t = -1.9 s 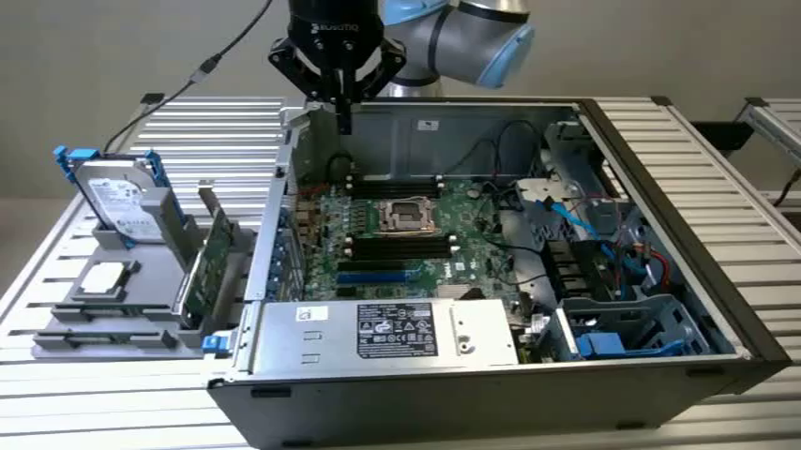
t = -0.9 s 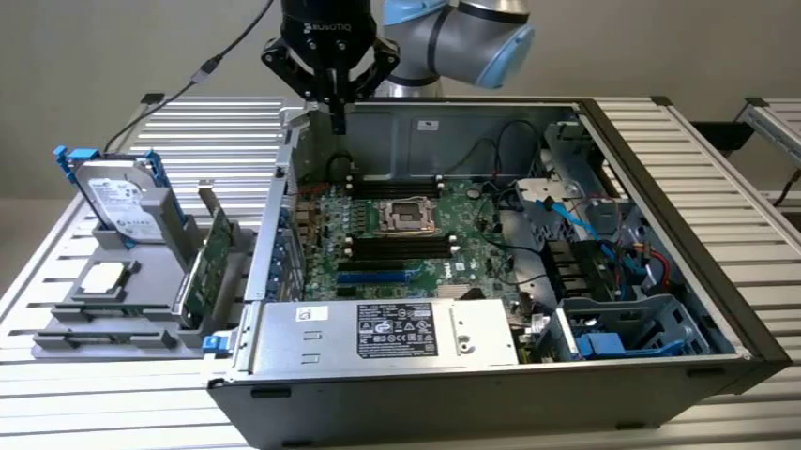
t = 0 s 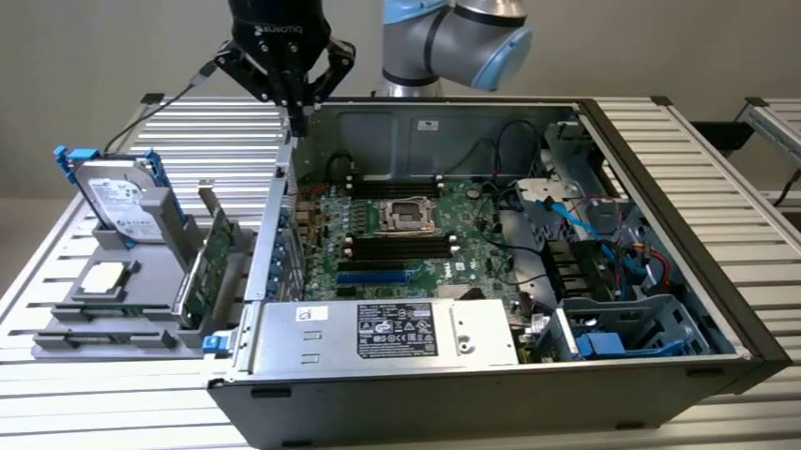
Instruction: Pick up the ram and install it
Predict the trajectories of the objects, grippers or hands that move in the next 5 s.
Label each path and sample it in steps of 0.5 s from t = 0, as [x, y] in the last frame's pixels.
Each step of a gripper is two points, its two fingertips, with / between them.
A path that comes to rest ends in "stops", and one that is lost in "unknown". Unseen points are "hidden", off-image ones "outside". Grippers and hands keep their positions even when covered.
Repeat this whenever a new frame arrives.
gripper: [301, 131]/[300, 131] [279, 135]/[279, 135] [258, 139]/[257, 139] [239, 141]/[238, 141] [219, 147]/[219, 147] [201, 154]/[201, 154] [185, 162]/[185, 162] [169, 169]/[168, 169] [150, 176]/[150, 176] [136, 184]/[135, 184] [128, 191]/[128, 191]

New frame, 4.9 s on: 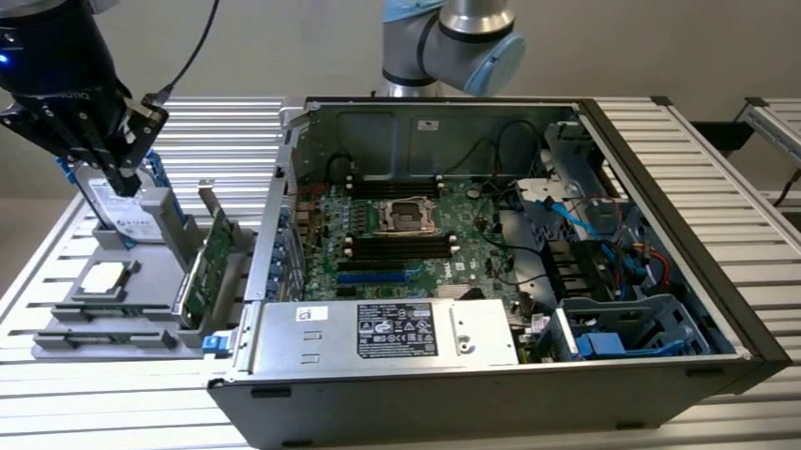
gripper: [130, 190]/[129, 190] [121, 196]/[121, 196] [113, 202]/[112, 202] [104, 208]/[104, 208] [97, 212]/[96, 212] [89, 217]/[89, 217] [81, 221]/[80, 221] [75, 223]/[74, 223] stops

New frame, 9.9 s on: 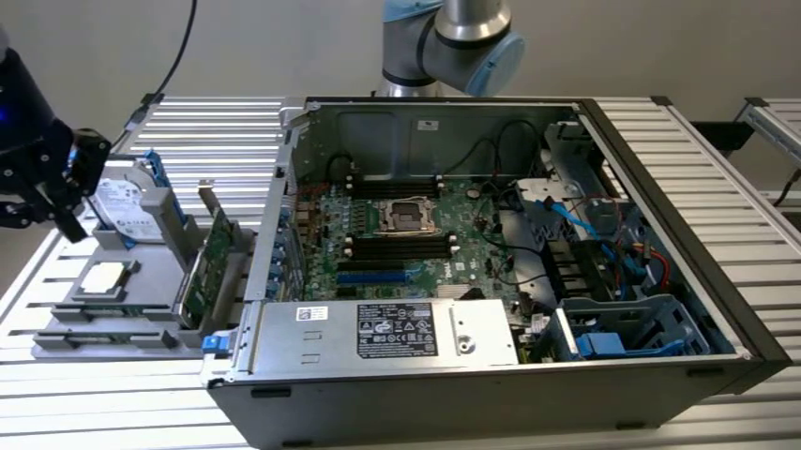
gripper: [75, 235]/[74, 236] [75, 238]/[75, 239] [76, 241]/[76, 242] [77, 245]/[77, 245] [79, 248]/[79, 249] [82, 253]/[81, 253] [82, 255]/[82, 256] [82, 256]/[81, 256] [86, 249]/[74, 264] [85, 252]/[69, 272] [86, 259]/[72, 280]

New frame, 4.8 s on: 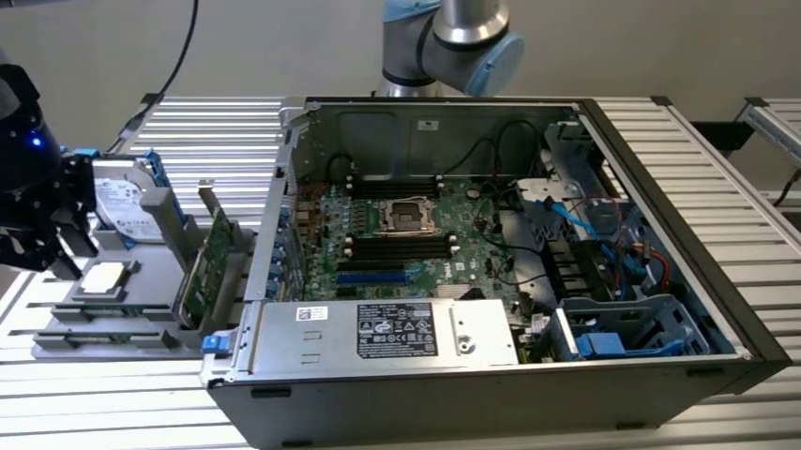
gripper: [86, 256]/[71, 277] [88, 264]/[74, 285] [88, 271]/[75, 292] [86, 277]/[73, 298] [83, 283]/[71, 304] [82, 290]/[69, 311] [85, 297]/[73, 319] [88, 303]/[77, 325] [92, 308]/[81, 329] [97, 312]/[87, 334] [103, 317]/[94, 338]

